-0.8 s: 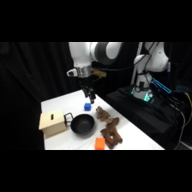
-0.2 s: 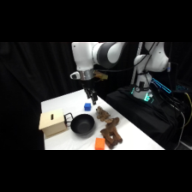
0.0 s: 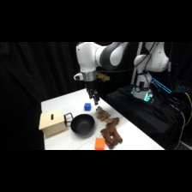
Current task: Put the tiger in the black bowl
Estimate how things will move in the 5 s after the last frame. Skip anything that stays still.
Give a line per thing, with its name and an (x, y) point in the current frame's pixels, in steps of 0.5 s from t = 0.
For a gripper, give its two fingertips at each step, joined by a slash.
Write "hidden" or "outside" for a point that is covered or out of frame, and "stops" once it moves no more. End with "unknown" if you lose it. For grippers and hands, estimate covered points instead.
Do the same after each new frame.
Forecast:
small plush tiger: (103, 114) (103, 114) (103, 114) (104, 114) (104, 113) (104, 111) (103, 105) (97, 107) (92, 109) (85, 115) (83, 121)
gripper: (91, 98)/(96, 104) (96, 99)/(100, 105) (96, 104)/(97, 110) (99, 104)/(99, 112) (101, 108)/(102, 113) (102, 109)/(102, 111) (101, 101)/(101, 102) (95, 97)/(95, 99) (88, 103)/(89, 106) (81, 112)/(82, 114) (79, 117)/(79, 119)

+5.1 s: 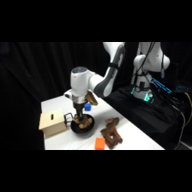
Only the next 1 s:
gripper: (78, 117)/(79, 120) (75, 111)/(77, 119) (75, 103)/(78, 112)

